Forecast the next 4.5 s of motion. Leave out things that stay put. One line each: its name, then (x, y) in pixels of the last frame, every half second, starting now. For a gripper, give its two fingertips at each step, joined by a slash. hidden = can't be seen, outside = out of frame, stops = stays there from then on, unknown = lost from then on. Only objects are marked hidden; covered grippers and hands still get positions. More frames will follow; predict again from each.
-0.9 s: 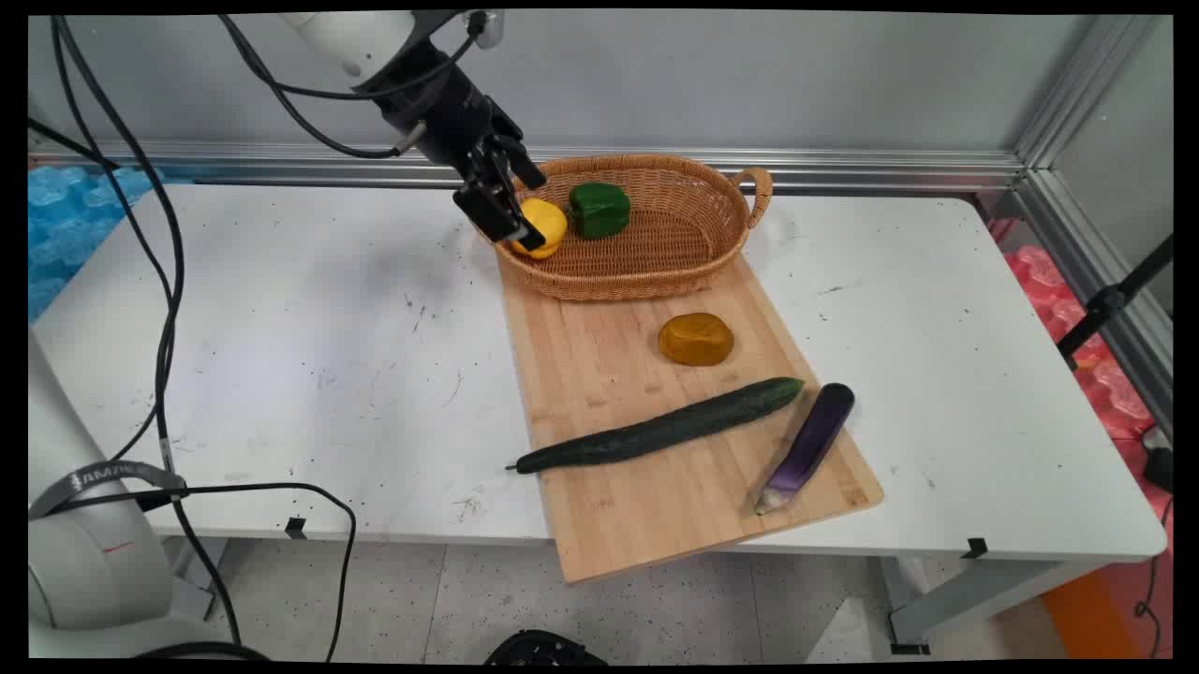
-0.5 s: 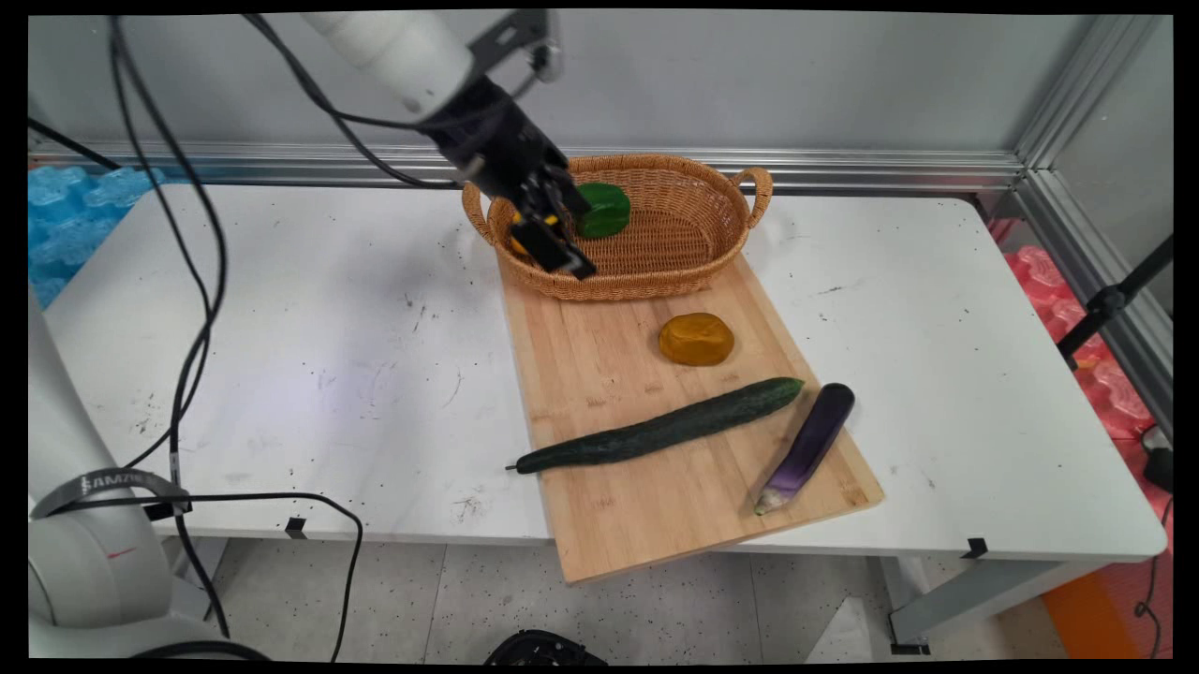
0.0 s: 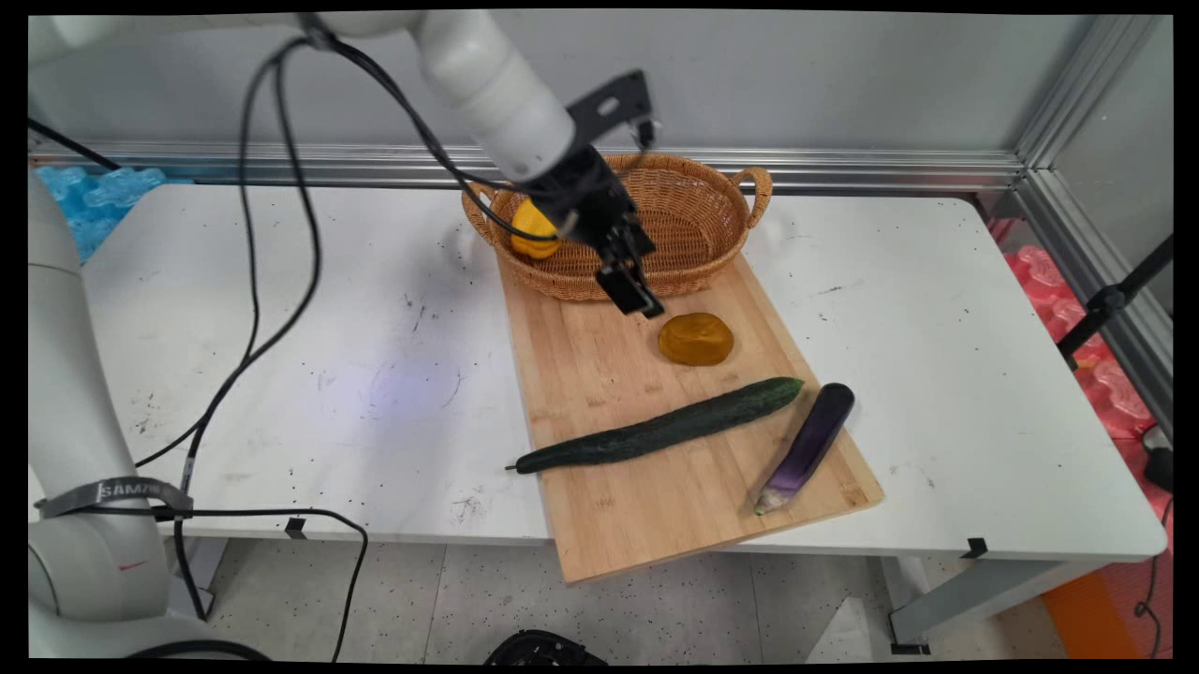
brown potato: (695, 339) (695, 339) (695, 339) (694, 337) (682, 280) (670, 223) (656, 159) (655, 127) (667, 154) (667, 184)
black robot gripper: (654, 311)/(648, 249) (689, 348)/(681, 288) (703, 366)/(697, 312) (704, 359)/(696, 318) (694, 300)/(686, 261) (684, 241)/(677, 205) (671, 176)/(665, 144) (671, 144)/(666, 118) (678, 168)/(673, 142) (675, 198)/(670, 172)

